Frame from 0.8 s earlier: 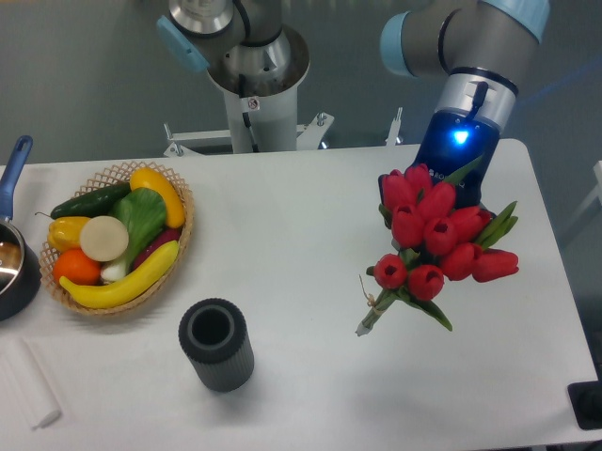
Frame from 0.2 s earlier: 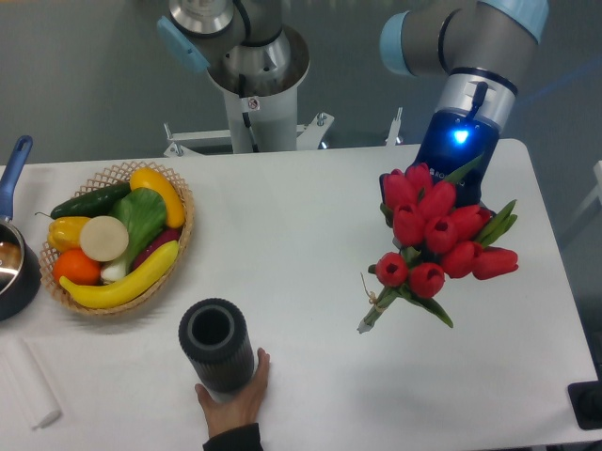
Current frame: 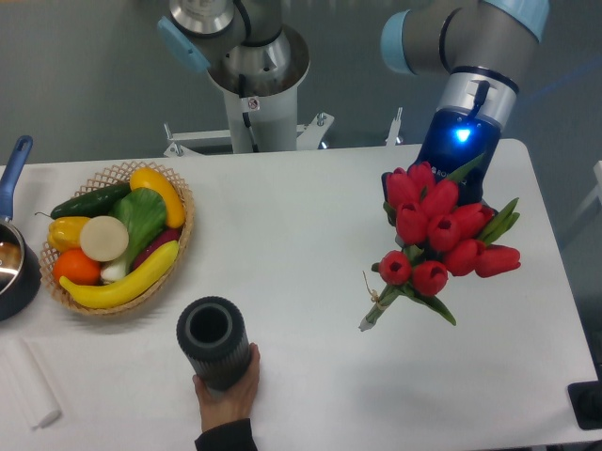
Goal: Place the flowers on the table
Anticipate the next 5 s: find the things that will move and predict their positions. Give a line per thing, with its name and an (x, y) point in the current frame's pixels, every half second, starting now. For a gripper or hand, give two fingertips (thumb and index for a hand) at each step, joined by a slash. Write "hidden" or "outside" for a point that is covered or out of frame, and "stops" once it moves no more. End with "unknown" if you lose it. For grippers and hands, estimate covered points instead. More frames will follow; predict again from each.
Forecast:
red tulip bouquet: (438, 240) (440, 228) (433, 233) (397, 254) (376, 264) (362, 275) (355, 284) (356, 290) (357, 295) stops
dark ribbed cylindrical vase: (214, 343) (195, 368) stops
human hand: (196, 378)/(254, 346) (181, 407)/(236, 366) outside outside outside outside outside outside outside outside outside
gripper: (422, 275)/(398, 266) (419, 265)/(396, 256) (433, 260)/(411, 254) (412, 271)/(391, 265) (400, 264)/(383, 256) (383, 271)/(369, 260) (374, 282)/(362, 271) (382, 292)/(349, 261) (408, 285)/(363, 260) (448, 255)/(392, 226) (509, 197)/(464, 162)

